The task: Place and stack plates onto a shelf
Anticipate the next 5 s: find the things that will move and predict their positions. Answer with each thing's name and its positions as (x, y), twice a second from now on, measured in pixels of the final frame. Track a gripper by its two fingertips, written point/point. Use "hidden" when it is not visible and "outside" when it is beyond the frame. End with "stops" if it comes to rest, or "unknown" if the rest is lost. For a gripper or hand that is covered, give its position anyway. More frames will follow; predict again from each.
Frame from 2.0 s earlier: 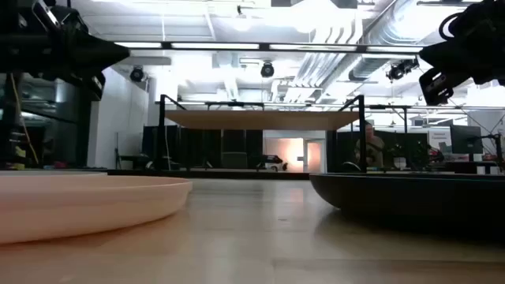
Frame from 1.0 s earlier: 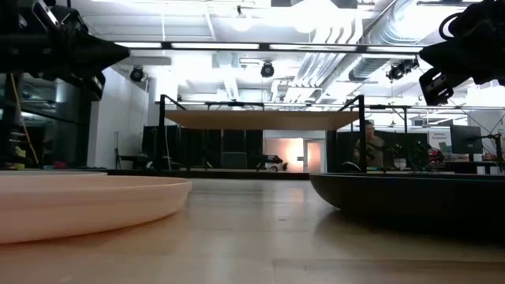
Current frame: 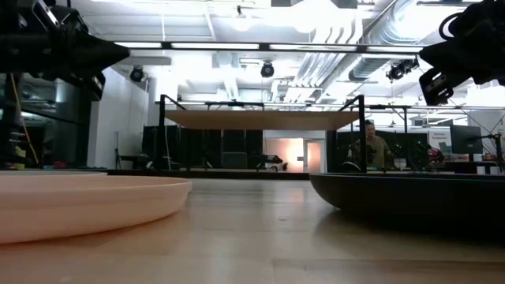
black plate: (426, 202) (426, 202) (426, 202) (426, 202) (426, 202) (426, 202) (426, 202) (426, 202) (426, 202) (428, 198) (432, 189)
robot's right gripper: (422, 56)/(422, 56) (422, 56)/(422, 56) (422, 56)/(422, 56) (422, 56)/(422, 56) (422, 56)/(422, 56) (411, 26)/(411, 26) outside (378, 35)/(378, 44) (400, 132)/(402, 149) (408, 176)/(404, 184) (417, 191)/(415, 192)

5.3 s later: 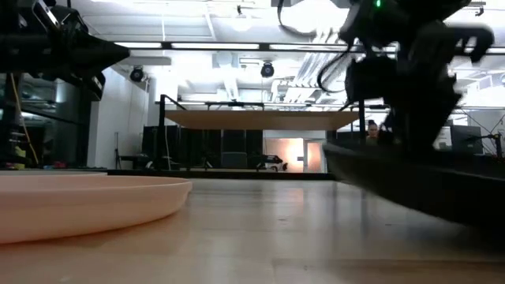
black plate: (434, 183) (331, 27) (290, 54) (301, 88) (305, 100) (301, 105) stops
robot's left gripper: (129, 52)/(129, 52) (129, 52)/(129, 52) (129, 52)/(129, 52) (129, 52)/(129, 52) (129, 52)/(129, 52) (129, 52)/(129, 52) (129, 52)/(129, 52) (129, 52)/(129, 52) (129, 45)/(129, 45) outside (136, 40)/(137, 16)
robot's right gripper: (411, 157)/(410, 157) (306, 43)/(306, 43) (316, 64)/(316, 64) (325, 94)/(325, 94) (328, 103)/(328, 103) (328, 103)/(332, 106) (331, 82)/(338, 88) (342, 30)/(342, 47) (347, 13)/(343, 33) (344, 11)/(341, 32) (343, 9)/(340, 29)

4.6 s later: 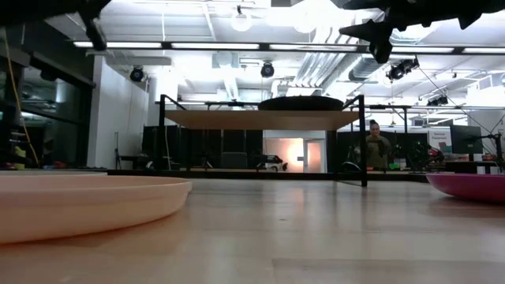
cream plate: (43, 179) (43, 179) (43, 179) (43, 178) (49, 179) (68, 124) (162, 66) (209, 57) (212, 80) (215, 98) (217, 104)
robot's left gripper: outside (111, 69)/(118, 46) (100, 154)/(118, 144) (97, 190)/(116, 184) (98, 189)/(104, 187) (88, 96)/(89, 95) (193, 7)/(193, 7) (220, 58)/(220, 58) (215, 91)/(215, 91) (219, 91)/(219, 91) (221, 103)/(221, 103)

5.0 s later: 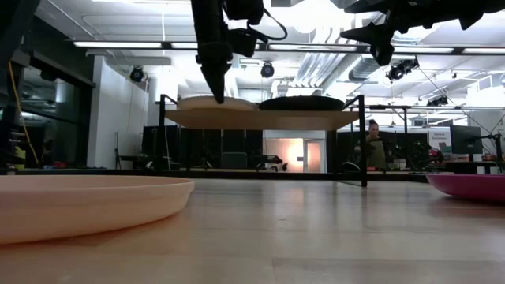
magenta plate: (478, 187) (478, 187) (478, 187) (478, 187) (478, 187) (478, 187) (478, 187) (478, 187) (460, 168) (431, 136) (396, 106)
robot's left gripper: (221, 103)/(221, 103) (217, 102)/(217, 102) (235, 24)/(238, 14) outside outside outside outside outside stops
robot's right gripper: (344, 14)/(342, 34) (344, 14)/(342, 35) (343, 6)/(340, 26) outside/(337, 13) outside/(337, 13) (375, 4)/(374, 32) (495, 81)/(503, 105) (491, 139)/(496, 143) outside outside (425, 32)/(425, 32)

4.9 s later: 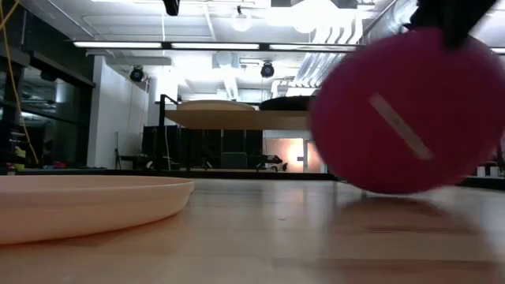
magenta plate: (407, 111) (353, 86) (299, 61) (299, 80) (301, 88) (301, 93) (301, 99) stops
robot's left gripper: outside outside outside outside outside outside outside outside outside outside (66, 114)/(73, 99)
robot's right gripper: (446, 51)/(446, 51) outside (323, 52)/(323, 52) (313, 85)/(313, 85) (314, 86)/(314, 86) (315, 86)/(314, 85) (319, 75)/(315, 72) (349, 37)/(349, 47) outside stops

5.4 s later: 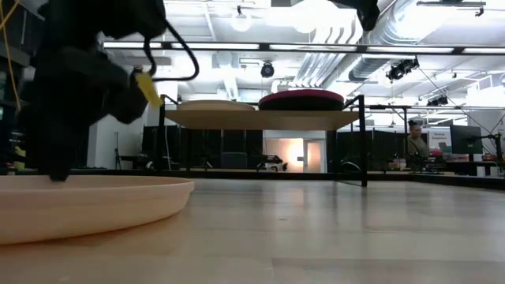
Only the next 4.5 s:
peach plate: (81, 206) (84, 207) (172, 14) (214, 62) (221, 95) (219, 98) (217, 103) stops
robot's left gripper: (48, 186)/(56, 183) (48, 185)/(48, 184) (147, 46)/(147, 46) (184, 56)/(184, 56) (194, 90)/(194, 90) (193, 90)/(195, 89) (200, 67)/(206, 63) outside outside outside
robot's right gripper: outside outside outside/(325, 7) outside/(325, 7) outside/(325, 12) outside/(327, 17) outside/(327, 18) outside/(325, 15) stops

